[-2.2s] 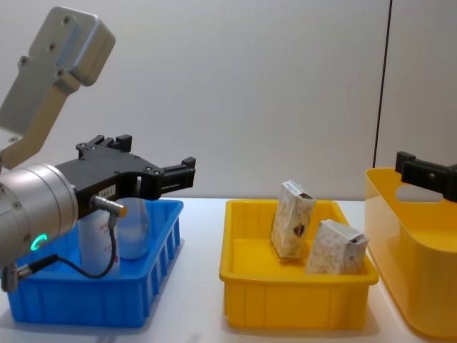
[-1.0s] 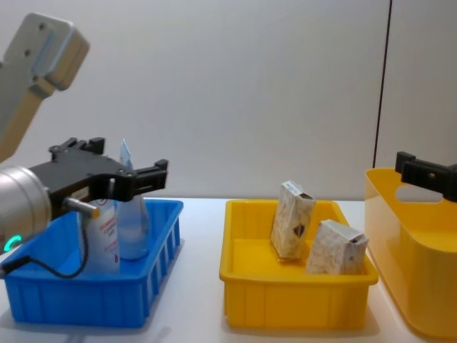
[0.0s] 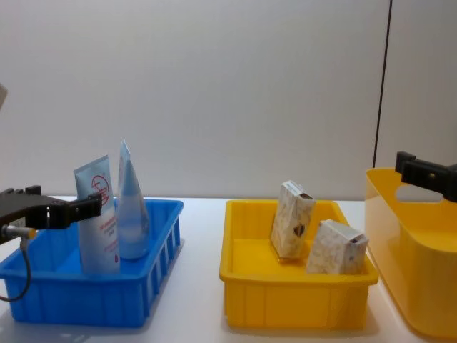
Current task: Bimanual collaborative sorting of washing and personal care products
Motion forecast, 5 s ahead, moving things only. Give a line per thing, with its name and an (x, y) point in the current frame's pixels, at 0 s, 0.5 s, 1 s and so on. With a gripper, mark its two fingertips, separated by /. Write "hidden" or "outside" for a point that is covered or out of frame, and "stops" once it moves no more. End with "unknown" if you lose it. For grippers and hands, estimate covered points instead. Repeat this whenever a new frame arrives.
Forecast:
light blue and white tube with red logo: (98, 222) (98, 222) (100, 221) (101, 221) (103, 221) (101, 214) (92, 185) (99, 163) (141, 134) (179, 112) (208, 106)
left gripper: (34, 192)/(96, 202) (50, 199)/(109, 208) (67, 202)/(113, 210) (83, 205)/(116, 212) (100, 209)/(120, 214) (96, 202)/(116, 207) (86, 171)/(108, 176) (91, 151)/(115, 155) (136, 122)/(159, 125) (175, 102)/(197, 105) (204, 96)/(226, 99)

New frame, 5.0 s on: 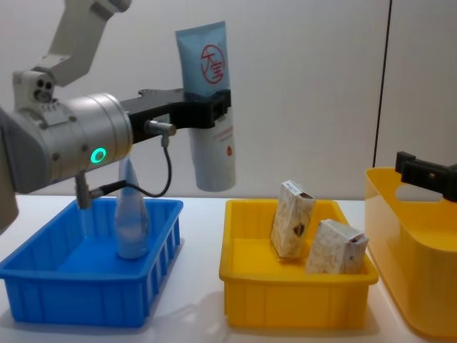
light blue and white tube with red logo: (208, 106) (218, 103) (227, 100) (236, 97) stops
left gripper: (204, 96)/(226, 99) (214, 93)/(236, 96) (223, 90)/(245, 92) (233, 86)/(255, 89) (233, 86)/(255, 89) (233, 86)/(255, 89) (233, 86)/(255, 89) (233, 86)/(255, 89) (233, 86)/(255, 89) (233, 86)/(255, 89) (226, 85)/(263, 90)
right gripper: (401, 162)/(456, 144) (381, 155)/(436, 137) (360, 148)/(415, 130) (340, 141)/(393, 124) (299, 137)/(341, 117) (273, 142)/(308, 122) (253, 152)/(287, 131) (233, 161)/(267, 140) (225, 160)/(260, 140) (221, 158)/(247, 143) (217, 154)/(237, 141)

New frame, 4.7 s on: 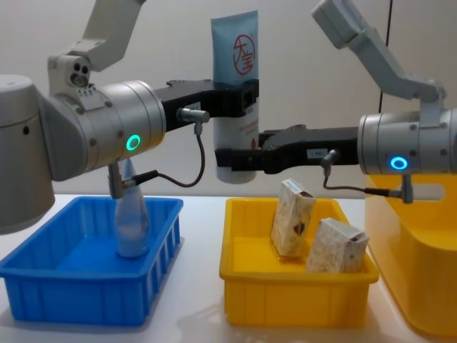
light blue and white tube with red logo: (236, 97) (239, 94) (257, 82) (272, 76) (291, 73) (332, 76) (390, 88) (440, 122) (456, 195) (456, 241) (456, 250)
left gripper: (233, 86)/(255, 89) (222, 84)/(269, 90) (215, 83)/(274, 91) stops
right gripper: (219, 157)/(241, 144) (216, 152)/(234, 140) (231, 141)/(250, 130) (261, 131)/(280, 121) (291, 124)/(311, 115) (327, 119)/(349, 113) (381, 124)/(403, 119) (436, 148)/(445, 144) outside outside (422, 157)/(456, 154)

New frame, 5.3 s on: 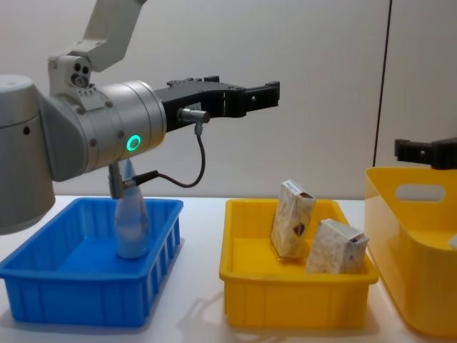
white and beige patterned carton: (336, 257) (336, 257) (336, 257) (336, 257) (336, 257) (336, 257) (336, 257) (335, 257) (335, 257) (335, 253) (337, 222)
right gripper: (398, 149)/(456, 146) (358, 162)/(421, 154) (334, 192)/(392, 186) (318, 208)/(374, 203) (306, 218)/(362, 214) (301, 223)/(356, 219) (299, 227)/(354, 222) (308, 228)/(350, 224) (317, 228)/(345, 225) (325, 224)/(343, 222) (328, 191)/(346, 189)

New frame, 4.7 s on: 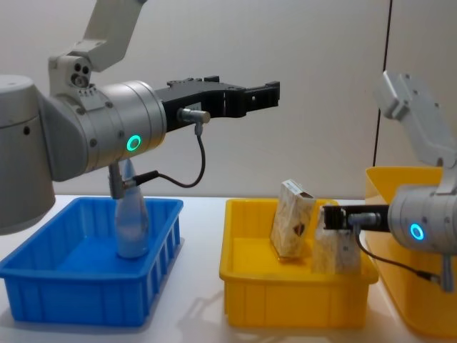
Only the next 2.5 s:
white and beige patterned carton: (336, 247) (337, 210) (367, 174) (426, 154) (456, 176) (453, 248)
right gripper: (326, 217)/(345, 215) (328, 179)/(346, 177) (357, 141)/(375, 140) (414, 120)/(430, 119) (453, 130)/(456, 129) (440, 153)/(456, 152)

